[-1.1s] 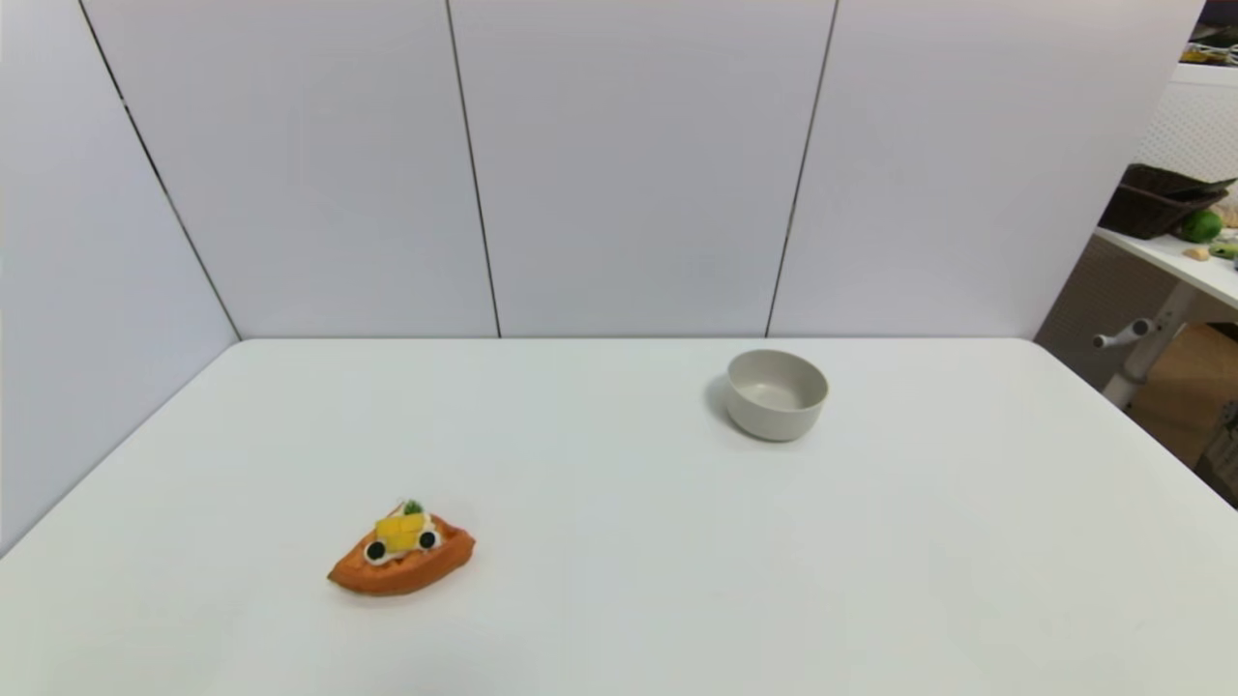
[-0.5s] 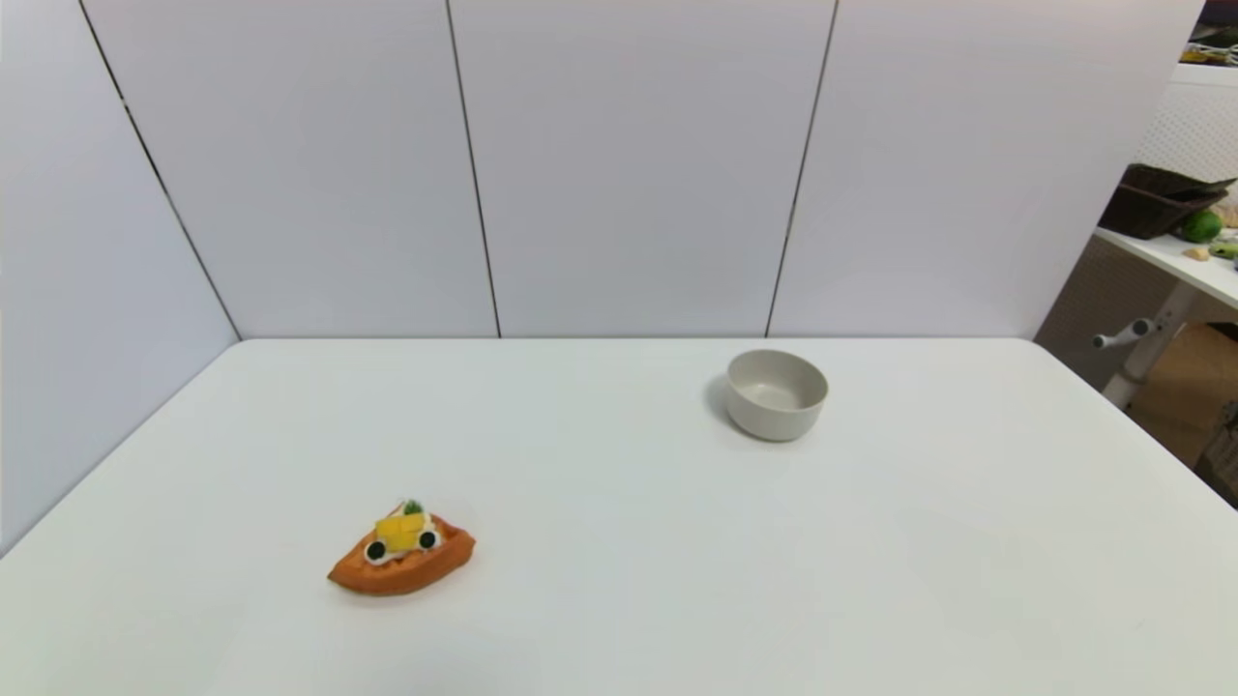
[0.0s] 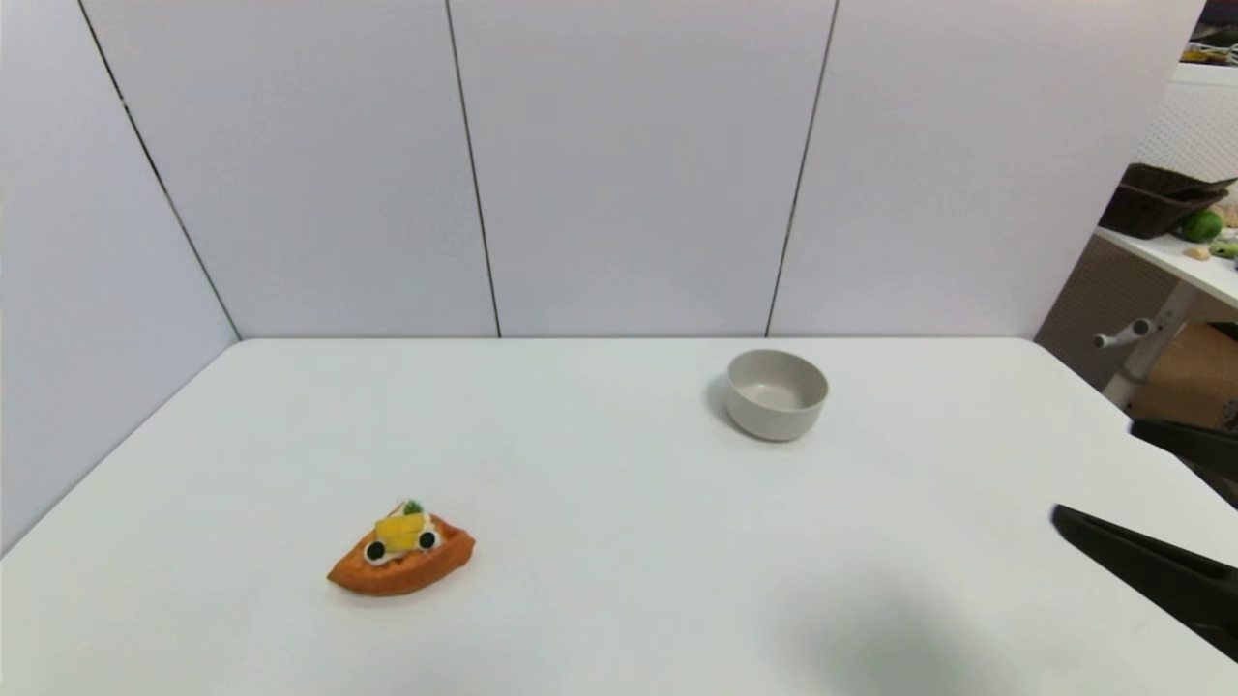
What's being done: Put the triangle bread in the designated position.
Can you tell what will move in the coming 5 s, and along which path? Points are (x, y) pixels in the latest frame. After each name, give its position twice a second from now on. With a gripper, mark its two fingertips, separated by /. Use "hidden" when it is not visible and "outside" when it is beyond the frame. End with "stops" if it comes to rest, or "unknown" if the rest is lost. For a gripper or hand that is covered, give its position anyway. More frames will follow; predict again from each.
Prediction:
triangle bread with fruit topping: (402, 551) (402, 551) (402, 551) (402, 551) (401, 549) (397, 544) (473, 463) (623, 411) (743, 421) (810, 452) (812, 462)
robot's right gripper: (1114, 548)/(1193, 459) (685, 470)/(760, 374) (413, 546)/(498, 437) (340, 620)/(425, 503) (362, 592)/(409, 529) (370, 583)/(409, 530) (451, 475)/(489, 433) (612, 405)/(644, 374) (747, 420)/(778, 395) (803, 458)/(832, 429) (800, 466)/(829, 438)

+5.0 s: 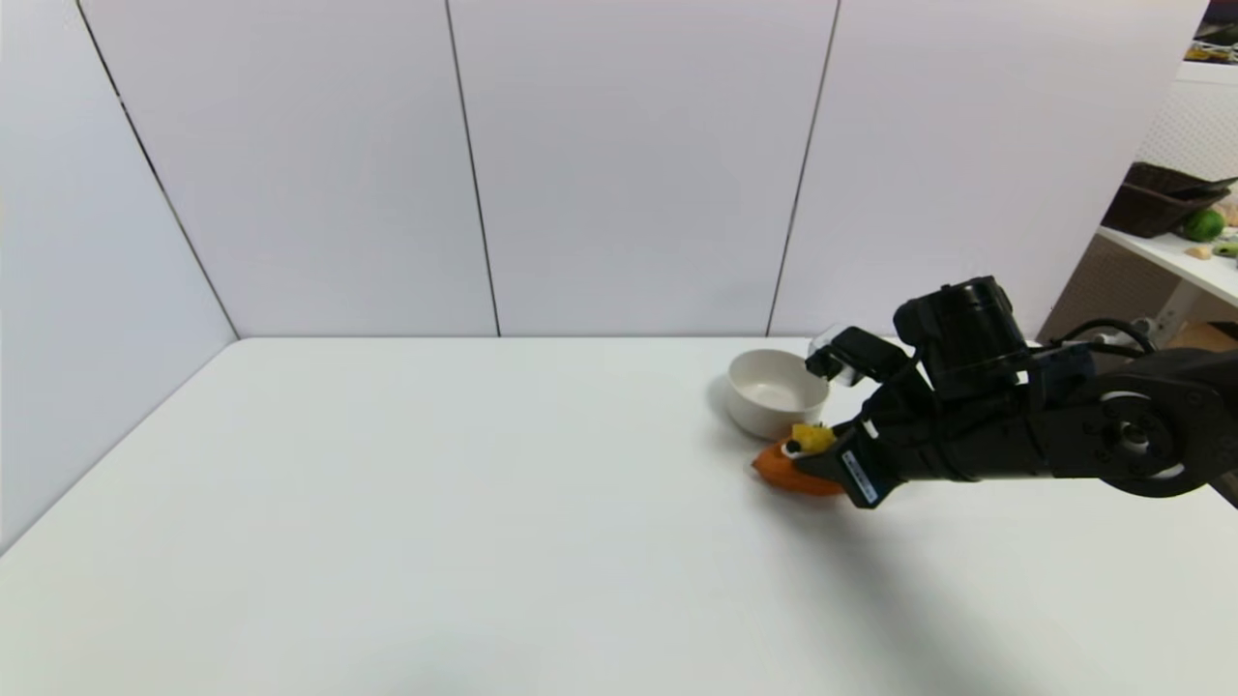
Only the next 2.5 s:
robot's right gripper: (800, 466)/(829, 438) (805, 493)/(853, 445) (915, 517)/(988, 456) (1176, 607)/outside (353, 256)/outside outside

